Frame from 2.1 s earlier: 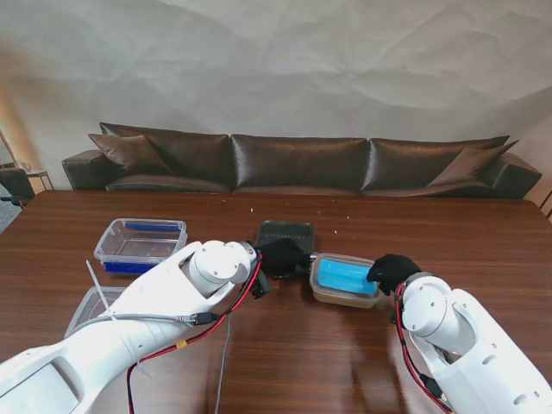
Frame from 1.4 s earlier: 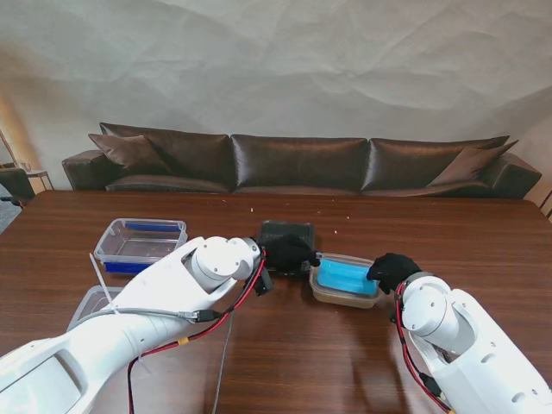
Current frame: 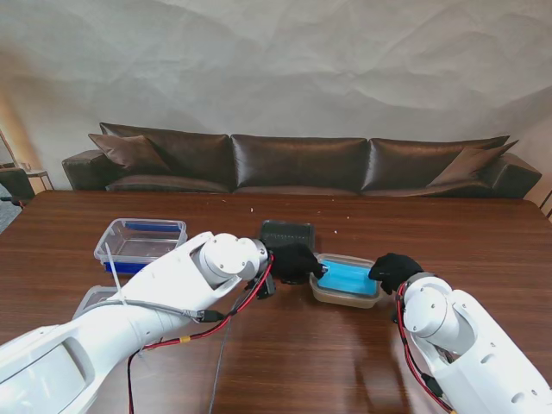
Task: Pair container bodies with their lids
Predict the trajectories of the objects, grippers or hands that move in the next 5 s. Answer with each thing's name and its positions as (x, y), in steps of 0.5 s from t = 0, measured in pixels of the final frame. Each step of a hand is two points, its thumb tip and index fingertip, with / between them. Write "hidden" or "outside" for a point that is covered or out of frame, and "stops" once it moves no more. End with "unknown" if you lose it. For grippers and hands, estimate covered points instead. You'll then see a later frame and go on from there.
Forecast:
left robot hand: (327, 269)/(320, 277) (327, 271)/(321, 279) (327, 271)/(321, 279) (325, 269)/(320, 277) (322, 266)/(317, 273) (320, 263)/(317, 270) (320, 260)/(317, 267) (322, 260)/(318, 266) (323, 258)/(318, 263) (327, 261)/(324, 266) (329, 265)/(327, 270)
right robot hand: (370, 277)/(377, 271) (372, 277)/(378, 271) (372, 276)/(378, 271) (375, 275)/(380, 270) (378, 275)/(382, 269) (378, 275)/(383, 269) (378, 273)/(382, 267) (377, 271)/(381, 265) (372, 268)/(377, 262) (364, 269)/(369, 262) (361, 271)/(366, 263)

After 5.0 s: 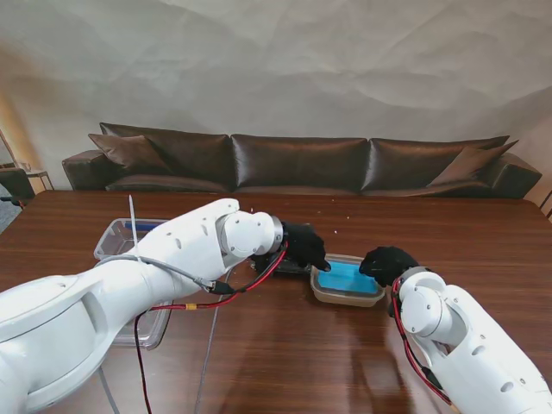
left robot hand: (329, 265)/(327, 270) (326, 271)/(324, 275) (326, 275)/(323, 278) (326, 276)/(323, 279) (325, 277)/(323, 281) (325, 277)/(323, 281) (325, 273)/(322, 276) (315, 267)/(312, 264) (301, 266)/(298, 258) (277, 282)/(274, 274) (264, 289)/(258, 282)
right robot hand: (361, 271)/(366, 263) (360, 272)/(365, 265) (358, 273)/(364, 266) (358, 274)/(363, 267) (367, 273)/(372, 266) (373, 273)/(377, 267) (373, 273)/(378, 266) (364, 275)/(369, 266) (351, 281)/(357, 270) (334, 301)/(339, 290) (327, 312)/(332, 299)

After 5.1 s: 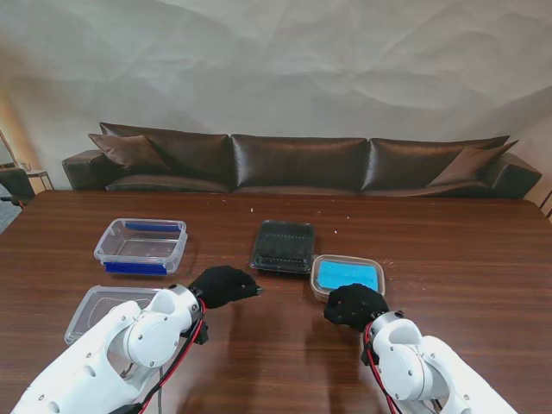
tan container with blue lid: (348, 280) (348, 278) (348, 274) (351, 267) (354, 265) (356, 262) (358, 258) stops
left robot hand: (261, 291)/(255, 284) (255, 291)/(248, 284) (251, 293)/(244, 286) (250, 296)/(243, 290) (248, 298)/(241, 292) (246, 298)/(239, 292) (245, 298)/(239, 292) (240, 297)/(233, 290) (226, 292)/(219, 285) (172, 296)/(167, 292) (128, 299)/(122, 294)
right robot hand: (326, 314)/(330, 301) (326, 311)/(330, 298) (326, 306)/(330, 293) (327, 300)/(332, 287) (334, 294)/(339, 281) (341, 288)/(346, 275) (345, 283)/(351, 269) (342, 275)/(346, 263) (327, 265)/(327, 254) (306, 270)/(308, 262) (303, 273)/(305, 265)

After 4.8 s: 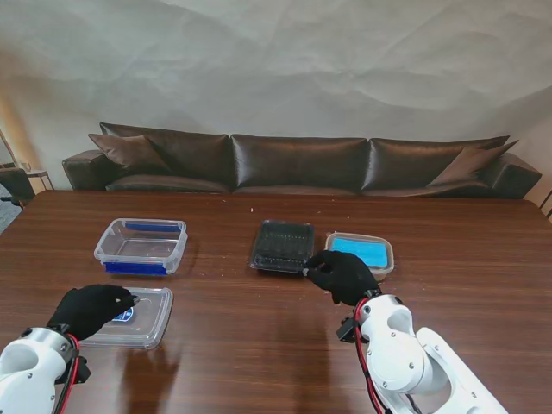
clear lid with blue sticker: (120, 317) (120, 317) (120, 317) (120, 317) (120, 317) (120, 317) (122, 316) (132, 323) (142, 332) (149, 339) (167, 340)
left robot hand: (139, 300)/(133, 297) (111, 296)/(104, 290) (103, 296)/(95, 290) (121, 300)/(113, 292) (122, 299)/(114, 287) (116, 298)/(107, 284) (122, 300)/(116, 286) (132, 308)/(129, 296) (143, 319)/(138, 307) (154, 324)/(141, 314) (174, 322)/(156, 311)

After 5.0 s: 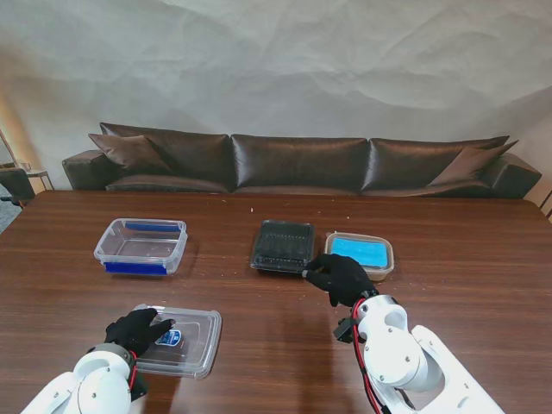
clear lid with blue sticker: (167, 340) (178, 341) stops
clear container with blue clips: (141, 247) (141, 247) (141, 247) (141, 247) (141, 247) (141, 247) (141, 247) (141, 247) (143, 248) (155, 252) (173, 254)
left robot hand: (174, 322)/(156, 311) (186, 322)/(165, 313) (190, 305)/(173, 291) (172, 275)/(165, 251) (157, 265)/(155, 239) (152, 267)/(153, 241) (152, 270)/(154, 248) (152, 272)/(158, 254) (155, 273)/(162, 255) (172, 274)/(181, 256) (187, 277)/(197, 260)

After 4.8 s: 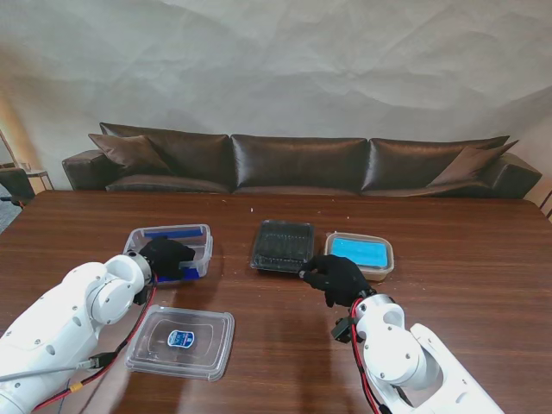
clear container with blue clips: (166, 254) (184, 256) (192, 264) (192, 271) (192, 275) stops
left robot hand: (183, 275)/(192, 258) (195, 279)/(205, 264) (204, 287)/(214, 273) (208, 296)/(217, 280) (205, 302)/(216, 286) (207, 306)/(212, 289) (204, 296)/(207, 272) (174, 304)/(174, 284) (146, 322)/(143, 311) (134, 339)/(133, 330) (130, 341)/(127, 334)
right robot hand: (300, 274)/(303, 267) (300, 274)/(303, 267) (300, 274)/(304, 267) (300, 274)/(304, 267) (300, 275)/(303, 268) (299, 276)/(302, 268) (296, 279)/(299, 272) (280, 301)/(281, 292) (260, 328)/(258, 316) (250, 344)/(248, 335) (247, 349)/(246, 341)

